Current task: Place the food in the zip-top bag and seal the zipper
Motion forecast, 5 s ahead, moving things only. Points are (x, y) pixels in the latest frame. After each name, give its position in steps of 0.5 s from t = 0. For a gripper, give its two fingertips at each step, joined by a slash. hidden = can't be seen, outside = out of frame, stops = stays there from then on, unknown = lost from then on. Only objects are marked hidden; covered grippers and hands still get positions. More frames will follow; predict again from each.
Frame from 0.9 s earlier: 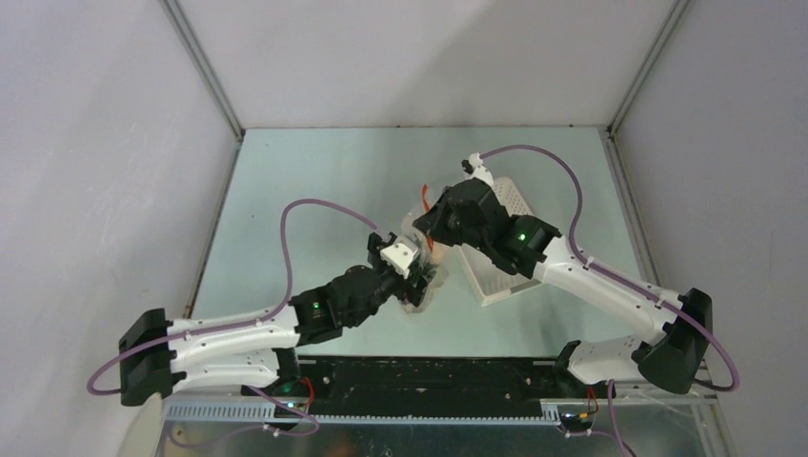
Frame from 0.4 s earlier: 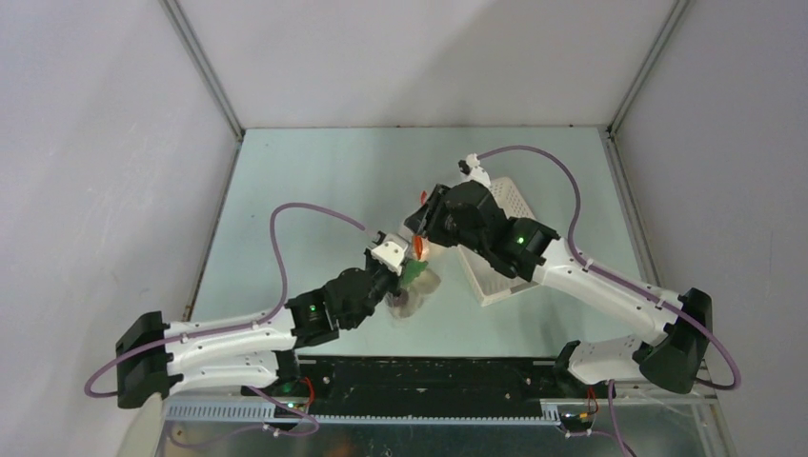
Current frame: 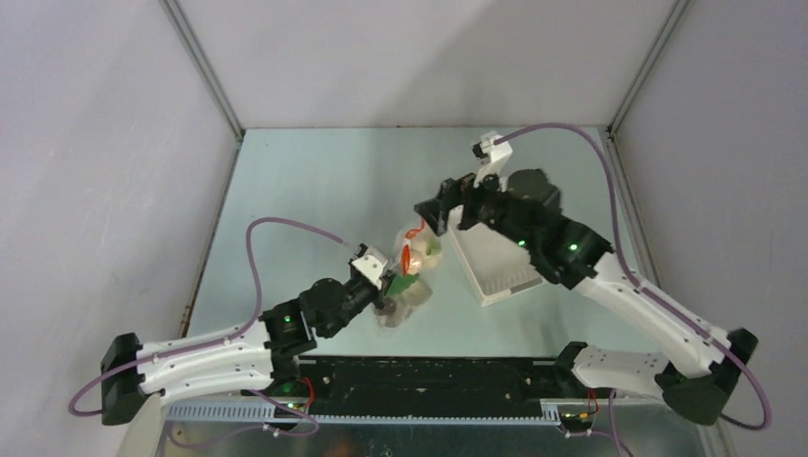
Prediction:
clear zip-top bag of vegetables with red zipper: (409, 274) (407, 294) (409, 300) (409, 300) (415, 270) (418, 277) (418, 291) stops
robot's left gripper: (401, 263)/(401, 263) (397, 286)/(397, 286) (406, 290)/(406, 290) (405, 294)/(405, 294) (370, 253)/(397, 283) (381, 232)/(409, 262) (390, 241)/(410, 269) (408, 258)/(409, 260) (408, 266)/(408, 266) (391, 275)/(391, 275) (392, 282)/(392, 282)
robot's right gripper: (416, 205)/(449, 188) (444, 272)/(437, 229) (420, 277)/(415, 261) (425, 269)/(425, 269) (427, 244)/(427, 244) (420, 255)/(420, 255) (420, 261)/(420, 261) (419, 265)/(419, 265) (425, 257)/(425, 257) (443, 246)/(443, 246) (438, 260)/(443, 245)

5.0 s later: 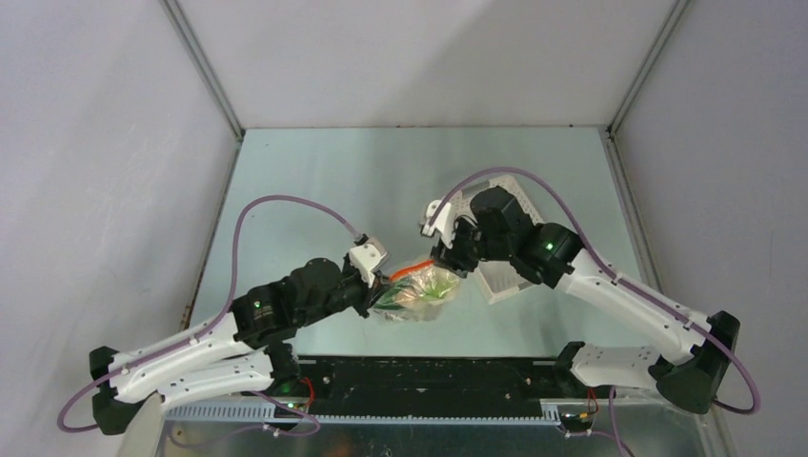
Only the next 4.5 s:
clear zip-top bag of vegetables with red zipper: (418, 289) (413, 288) (405, 281) (404, 272) (411, 243) (397, 210) (401, 205) (394, 247) stops
robot's left gripper: (393, 282)/(393, 282) (400, 279)/(400, 279) (395, 268)/(395, 268) (382, 275)/(382, 275) (339, 245)/(376, 256) (284, 232)/(324, 227) (271, 239)/(311, 231) (276, 241)/(314, 232) (274, 254)/(305, 233) (268, 253)/(296, 228)
robot's right gripper: (435, 262)/(440, 243) (406, 274)/(406, 268) (402, 251)/(402, 251) (416, 237)/(416, 237) (435, 219)/(435, 219) (405, 158)/(405, 158) (389, 205)/(390, 204) (365, 305)/(382, 271) (496, 192)/(532, 196) (589, 219)/(620, 245)

